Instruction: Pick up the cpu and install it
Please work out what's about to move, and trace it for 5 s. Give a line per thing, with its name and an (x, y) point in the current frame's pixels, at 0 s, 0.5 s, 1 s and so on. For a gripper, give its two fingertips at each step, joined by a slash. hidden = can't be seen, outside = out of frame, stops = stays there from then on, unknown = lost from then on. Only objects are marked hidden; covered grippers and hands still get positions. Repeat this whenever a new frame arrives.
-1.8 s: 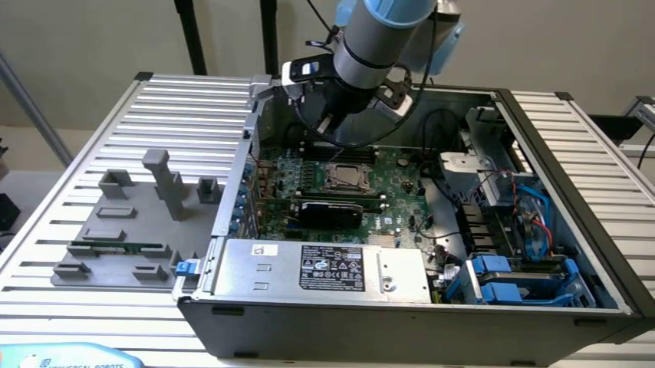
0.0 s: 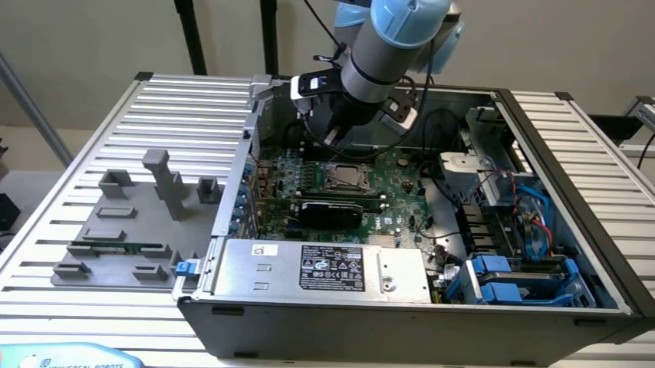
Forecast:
gripper: (329, 147)/(329, 147) (330, 150)/(331, 150) (331, 152)/(331, 152) (331, 153)/(331, 153) (331, 153)/(331, 153) (331, 154)/(331, 154) (332, 155)/(332, 155) (334, 155)/(334, 155) (336, 156)/(336, 155) stops

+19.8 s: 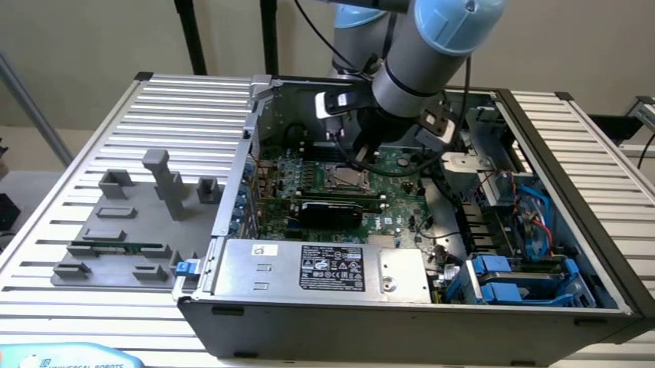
gripper: (351, 167)/(352, 166) (350, 169)/(351, 169) (348, 172)/(348, 171) (343, 175)/(343, 174) (335, 176)/(335, 176) (331, 177)/(331, 176) (328, 177)/(328, 177) stops

